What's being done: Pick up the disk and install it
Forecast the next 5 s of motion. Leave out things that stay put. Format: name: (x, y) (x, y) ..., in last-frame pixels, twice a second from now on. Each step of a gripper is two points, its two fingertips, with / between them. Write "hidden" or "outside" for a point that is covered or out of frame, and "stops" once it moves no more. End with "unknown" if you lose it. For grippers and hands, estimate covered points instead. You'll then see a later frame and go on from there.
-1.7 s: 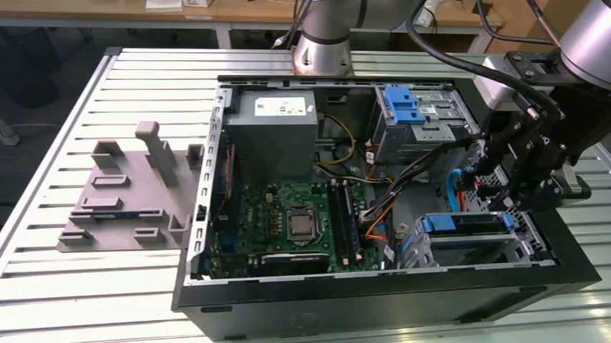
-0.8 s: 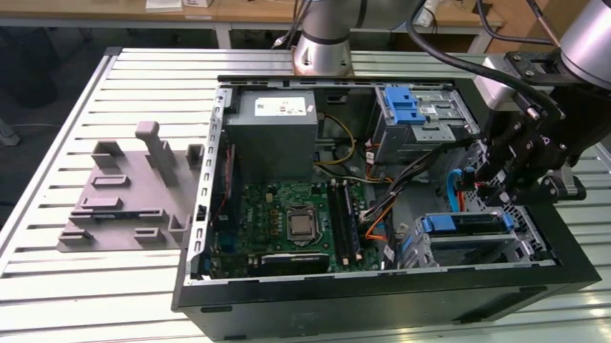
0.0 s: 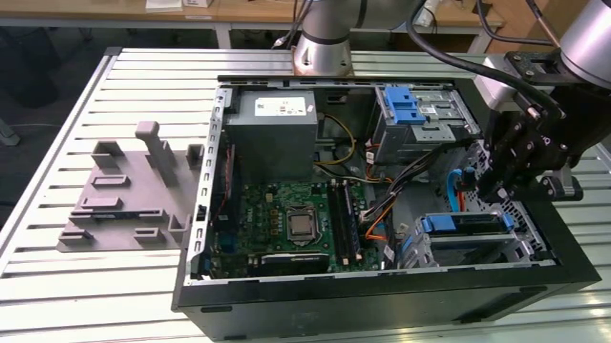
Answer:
gripper: (484, 182)/(492, 199) (486, 186)/(491, 197) (486, 186)/(491, 196) (488, 189)/(490, 194) (488, 189)/(490, 194) (487, 189)/(489, 194) (487, 190)/(489, 194) (487, 192)/(489, 197) (486, 194)/(488, 198) (487, 197)/(489, 202) (488, 200)/(490, 204)

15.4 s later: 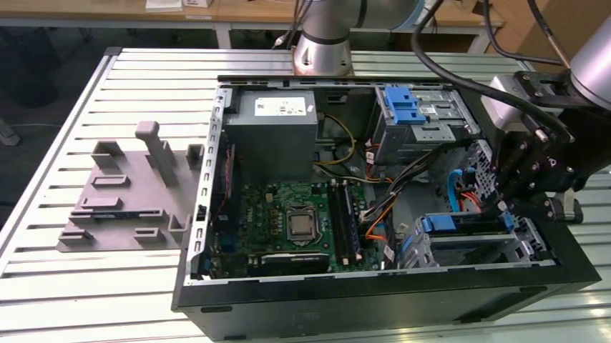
gripper: (490, 208)/(490, 208) (482, 208)/(483, 209) (482, 207)/(482, 208) (486, 202)/(486, 202) (474, 202)/(475, 202) (475, 198)/(476, 198) (478, 191)/(478, 192) (477, 185)/(477, 185) (473, 175)/(473, 175) (470, 169)/(470, 169) (468, 164)/(468, 165)

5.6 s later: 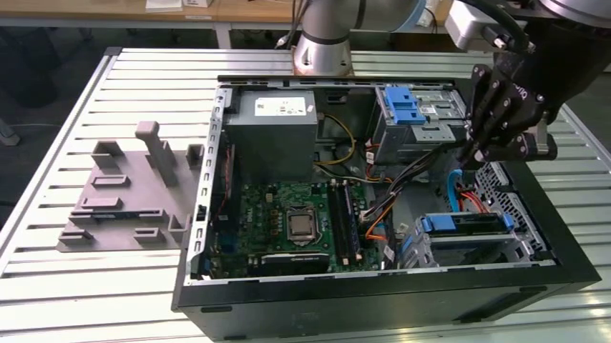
gripper: (466, 159)/(468, 164) (465, 160)/(470, 170) (465, 165)/(469, 175) (465, 171)/(469, 181) (464, 175)/(469, 185) (465, 180)/(466, 184) (463, 181)/(465, 185) (462, 185)/(464, 189) (462, 187)/(464, 191) stops

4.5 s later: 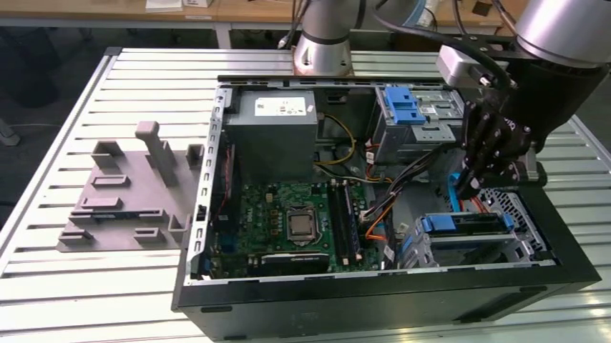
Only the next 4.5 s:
gripper: (464, 187)/(466, 191) (465, 190)/(466, 194) (462, 188)/(464, 192) (463, 192)/(465, 197) (465, 197)/(466, 202) (465, 198)/(466, 202) (465, 198)/(466, 202) stops

